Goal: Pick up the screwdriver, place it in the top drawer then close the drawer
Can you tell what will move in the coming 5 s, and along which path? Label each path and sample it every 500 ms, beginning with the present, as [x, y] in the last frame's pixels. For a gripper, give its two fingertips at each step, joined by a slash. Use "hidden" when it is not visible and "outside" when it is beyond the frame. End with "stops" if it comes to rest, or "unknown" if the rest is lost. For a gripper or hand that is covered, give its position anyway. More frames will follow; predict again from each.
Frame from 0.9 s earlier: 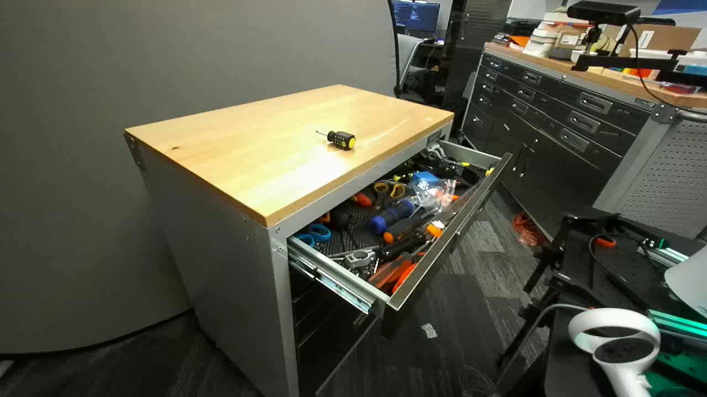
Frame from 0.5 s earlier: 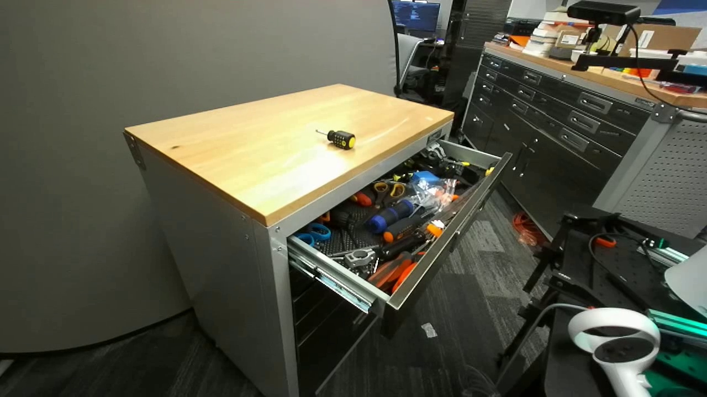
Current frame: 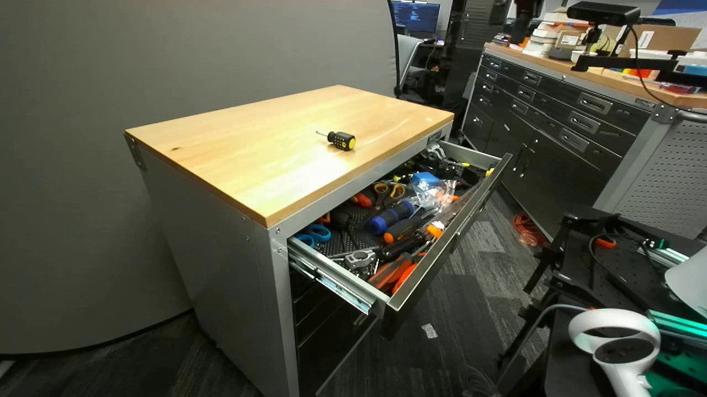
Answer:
stubby black and yellow screwdriver: [338, 139] [338, 139] [338, 139] [338, 139] [348, 141] [391, 151] [414, 184] [426, 202] [424, 201] [406, 193] hidden
black metal tool drawer: [402, 227] [402, 227] [402, 227] [402, 227] [402, 227] [402, 227] [402, 227] [402, 227] [400, 227] [386, 222] [371, 218]
gripper: [513, 44]/[494, 29] [417, 105]/[390, 100] [367, 133]/[337, 132] [351, 131]/[326, 134] [345, 138]/[334, 139] [403, 145]/[393, 147] [451, 152]/[432, 156] [518, 161]/[492, 174] [516, 202]/[500, 212] [463, 211]/[461, 211] [422, 194]/[419, 194]

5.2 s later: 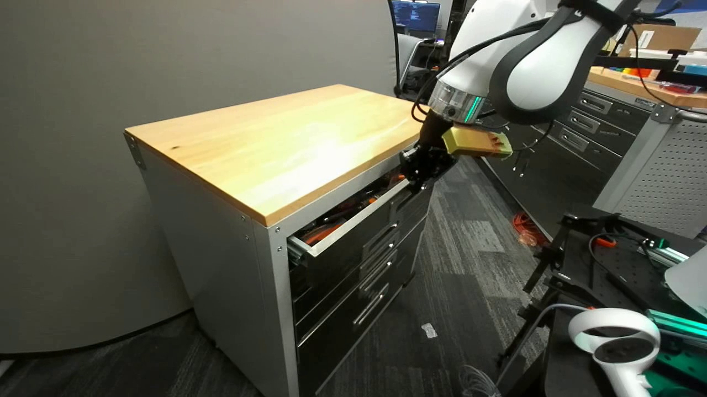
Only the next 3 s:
gripper: [413, 193]/[410, 193] [396, 195]/[393, 195] [382, 199]/[379, 200] [370, 213]/[367, 214] [377, 229]/[367, 233] [446, 213]/[425, 225] [495, 194]/[483, 214]

